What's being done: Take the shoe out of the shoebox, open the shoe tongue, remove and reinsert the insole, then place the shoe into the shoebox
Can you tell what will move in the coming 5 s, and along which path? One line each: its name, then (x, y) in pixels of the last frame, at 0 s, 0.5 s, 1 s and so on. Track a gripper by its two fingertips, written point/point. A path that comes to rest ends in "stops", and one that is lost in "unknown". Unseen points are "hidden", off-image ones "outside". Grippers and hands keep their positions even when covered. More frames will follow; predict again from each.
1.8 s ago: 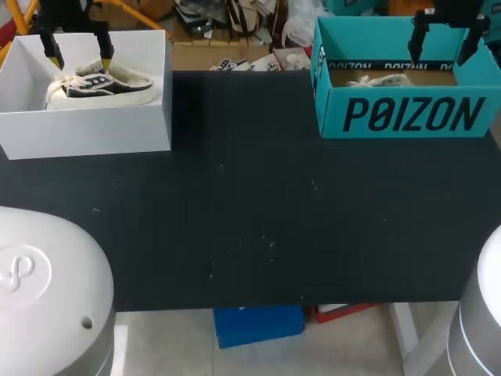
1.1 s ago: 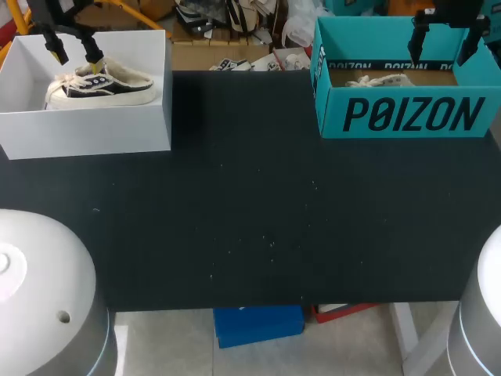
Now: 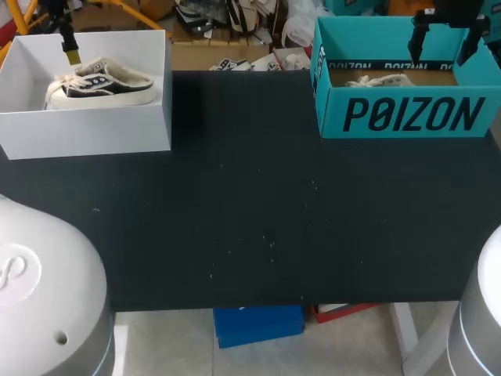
robot's left gripper: (74, 51)/(77, 63) (74, 37)/(72, 50) (87, 46)/(84, 57) (92, 62)/(90, 72) (93, 76)/(91, 85) (94, 75)/(92, 84) (91, 75)/(89, 84) (94, 79)/(92, 89) (96, 89)/(94, 96) (94, 96)/(93, 101) (91, 91)/(90, 91)

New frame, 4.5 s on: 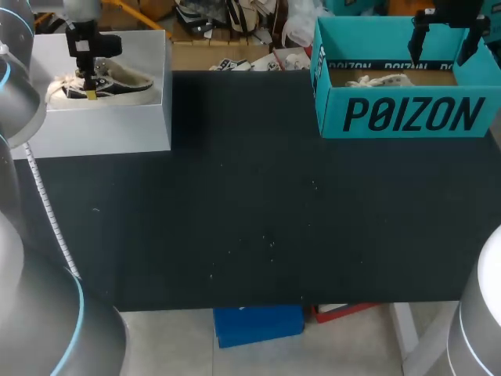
black and white canvas sneaker: (101, 87) (96, 87) (89, 61) (98, 32) (128, 26) (140, 26) (147, 42) (168, 73) (198, 108) (218, 136) (224, 150)
robot's left gripper: (94, 96)/(93, 101) (91, 91)/(90, 91) (84, 61)/(84, 62) (87, 11)/(87, 11) (122, 6)/(122, 6) (136, 24)/(135, 25) (139, 38)/(138, 39) (158, 75)/(158, 76) (192, 112)/(192, 113) (211, 137)/(211, 139) (217, 151)/(217, 152)

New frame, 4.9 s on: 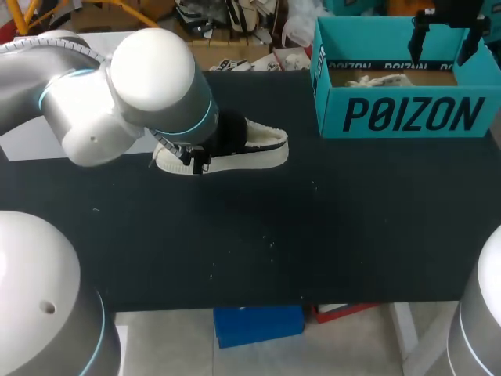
black and white canvas sneaker: (222, 146) (232, 163) (234, 172) (236, 180) stops
robot's left gripper: (214, 148)/(214, 150) (226, 164)/(226, 165) (230, 176)/(230, 177) (232, 184)/(231, 186) (234, 173)/(230, 190) (222, 149)/(216, 184) (204, 146)/(196, 182) (198, 140)/(195, 174) (183, 142)/(179, 175) (177, 141)/(174, 174) (176, 141)/(174, 174)
robot's right gripper: (416, 65)/(456, 64) (416, 65)/(456, 64) (416, 65)/(456, 64) (416, 65)/(456, 64) (416, 65)/(456, 64) (416, 65)/(456, 64) (416, 65)/(456, 64) (416, 65)/(456, 64) (416, 65)/(456, 64) (415, 64)/(455, 63) (409, 69)/(443, 52)

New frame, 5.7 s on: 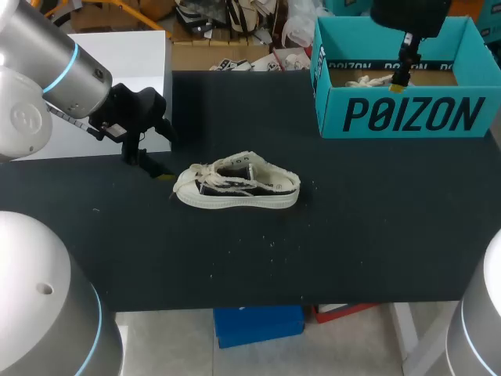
robot's right gripper: (393, 92)/(401, 63) (374, 105)/(373, 73) (363, 111)/(362, 81) (330, 138)/(332, 106) (322, 153)/(322, 120) (310, 155)/(315, 123) (305, 172)/(308, 140) (293, 178)/(296, 148) (283, 192)/(286, 162) (278, 199)/(281, 171) (275, 202)/(279, 175)

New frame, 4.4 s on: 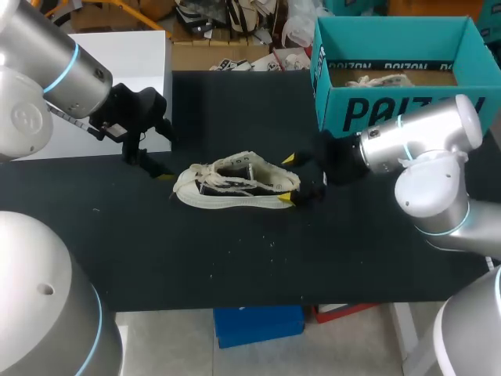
robot's left gripper: (177, 141)/(174, 174) (177, 141)/(174, 174) (177, 141)/(174, 174) (177, 141)/(174, 174) (177, 141)/(174, 174) (184, 143)/(194, 167) (185, 140)/(200, 162) (186, 142)/(213, 154) (193, 146)/(230, 150) (203, 149)/(241, 151) (216, 154)/(254, 160)

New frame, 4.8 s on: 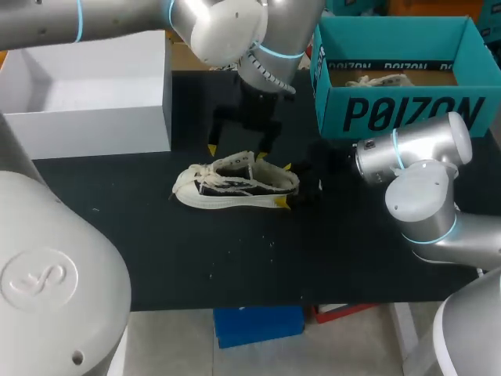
robot's left gripper: (214, 152)/(251, 158) (218, 161)/(255, 169) (223, 168)/(258, 177) (230, 171)/(247, 177) (240, 170)/(241, 170) (237, 157)/(238, 157) (228, 150)/(229, 151) (213, 155)/(214, 155) (202, 159)/(203, 159) (194, 163)/(195, 163) (193, 164)/(194, 164)

